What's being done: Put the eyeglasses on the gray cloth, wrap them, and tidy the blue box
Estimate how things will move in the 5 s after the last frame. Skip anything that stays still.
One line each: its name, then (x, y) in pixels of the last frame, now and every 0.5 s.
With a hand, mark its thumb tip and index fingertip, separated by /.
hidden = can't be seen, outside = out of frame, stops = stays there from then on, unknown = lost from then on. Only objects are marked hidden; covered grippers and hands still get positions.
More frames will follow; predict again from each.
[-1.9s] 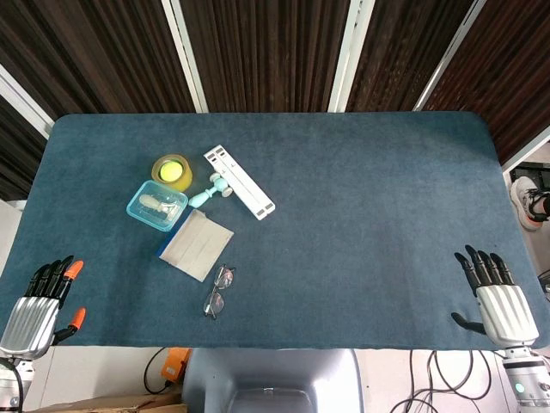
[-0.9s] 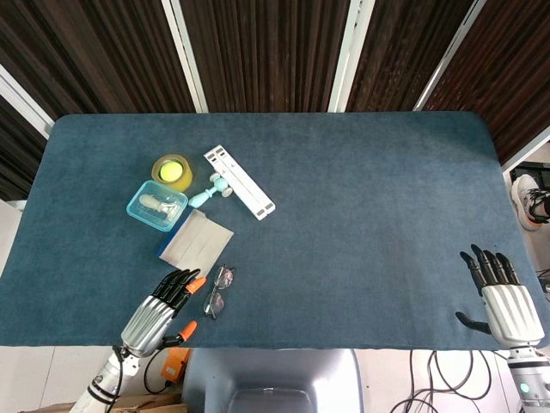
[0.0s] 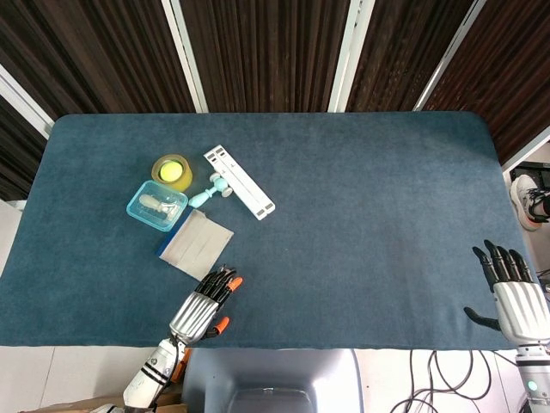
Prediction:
wire-frame eyeglasses: (219, 291) (220, 290) (215, 283) (212, 283) (213, 282) (213, 282) (212, 283) (210, 281) (210, 272) (216, 272) (219, 270)
left robot hand: (227, 318)/(241, 279) (218, 314)/(230, 274) (198, 301)/(205, 261) (205, 299)/(211, 257) (212, 294)/(217, 262) (214, 289)/(217, 267) (211, 286)/(213, 273) (208, 281)/(209, 276) (208, 272)/(207, 268) (214, 272)/(213, 268) (218, 271)/(217, 267)
right robot hand: (465, 309)/(473, 248) (466, 310)/(474, 249) (467, 310)/(475, 250) (466, 311)/(475, 250) (468, 312)/(478, 250) (470, 313)/(480, 250) (470, 313)/(480, 251) (470, 313)/(480, 251) (472, 313)/(483, 250) stops

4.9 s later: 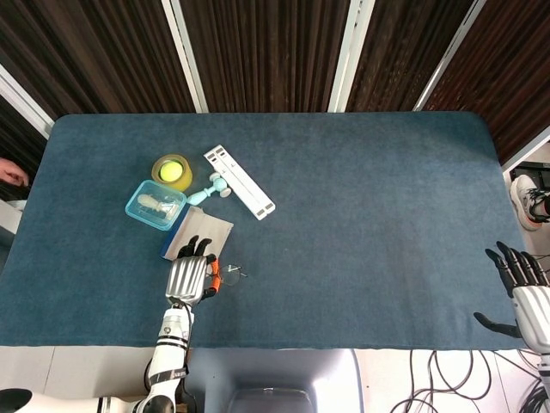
wire-frame eyeglasses: (218, 276) (224, 246) (206, 233) (197, 233) (190, 237) (191, 237) (191, 235) (192, 233) (191, 232) stops
translucent blue plastic box: (156, 205) (156, 205) (148, 203) (144, 202) (138, 202) (137, 202) (137, 202) (133, 201) (128, 200) stops
left robot hand: (217, 277)/(216, 273) (223, 249)/(220, 244) (204, 234)/(201, 230) (196, 235)/(194, 229) (188, 239)/(184, 226) (189, 238)/(180, 204) (191, 236)/(182, 202) (188, 230)/(179, 198) (196, 227)/(186, 193) (213, 233)/(206, 194) (213, 234)/(207, 197)

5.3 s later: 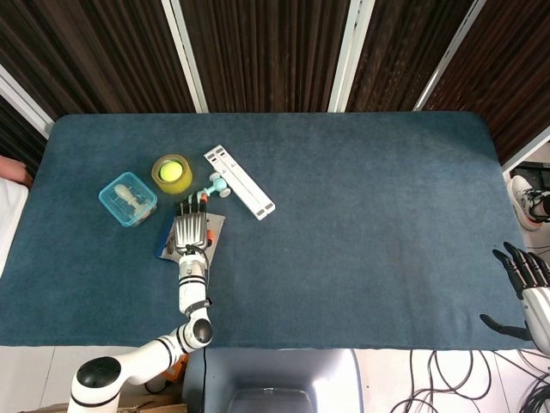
wire-frame eyeglasses: (184, 231) (180, 231) (176, 231) (174, 232) (174, 234) (174, 234) (174, 234) (173, 234) (171, 232) (164, 225) (153, 217)
blue glasses case with gray lining: (191, 237) (189, 235) (189, 235) (188, 235) (187, 234) (187, 234) (187, 234) (187, 234) (185, 232) (176, 229) (164, 225)
left robot hand: (211, 231)/(205, 195) (202, 227)/(195, 189) (194, 224)/(185, 187) (192, 223)/(183, 186) (211, 230)/(205, 191) (230, 245)/(229, 204) (227, 252)/(228, 212) (221, 255)/(222, 216) (212, 254)/(212, 216) (197, 253)/(196, 216) (178, 251)/(174, 213)

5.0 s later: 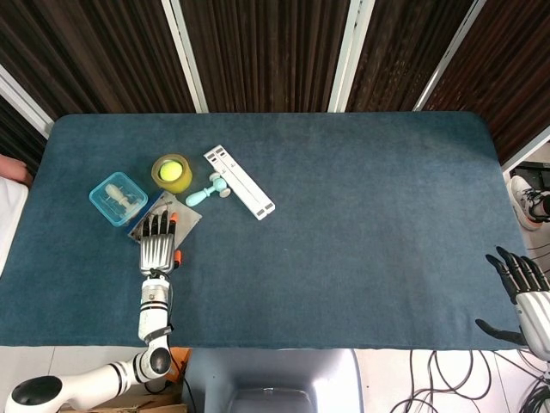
wire-frame eyeglasses: (153, 217) (146, 214) (144, 213) (144, 213) (145, 213) (161, 225) (172, 243) (174, 250) hidden hidden hidden
blue glasses case with gray lining: (164, 225) (155, 222) (150, 216) (150, 216) (150, 216) (164, 226) (172, 244) (174, 251) (177, 248) stops
left robot hand: (178, 251)/(174, 213) (166, 248)/(161, 212) (156, 243)/(152, 209) (157, 239)/(154, 215) (159, 236)/(157, 220) (163, 241)/(162, 234) (158, 256)/(158, 250) (160, 258)/(160, 251) (163, 250)/(163, 244) (167, 242)/(167, 236) (170, 239)/(170, 232)

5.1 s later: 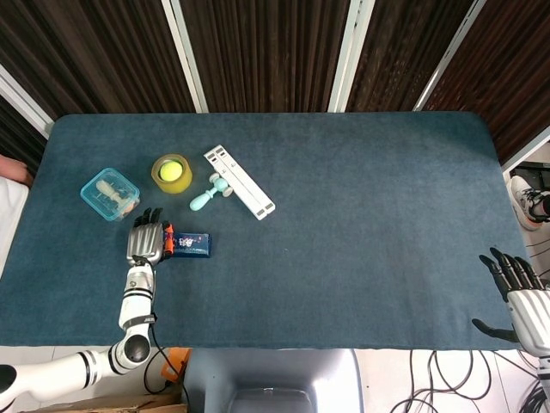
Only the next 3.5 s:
left robot hand: (170, 238)/(170, 231) (172, 236)/(167, 199) (170, 243)/(170, 204) (173, 265)/(181, 224) (182, 258)/(190, 224) (182, 256)/(189, 224) (160, 272)/(164, 230) (107, 311)/(105, 267)
right robot hand: (473, 320)/(480, 256) (473, 320)/(481, 256) (471, 321)/(477, 257) (468, 324)/(473, 259) (469, 322)/(475, 258) (468, 322)/(473, 258) (465, 324)/(468, 261) (456, 330)/(455, 268)

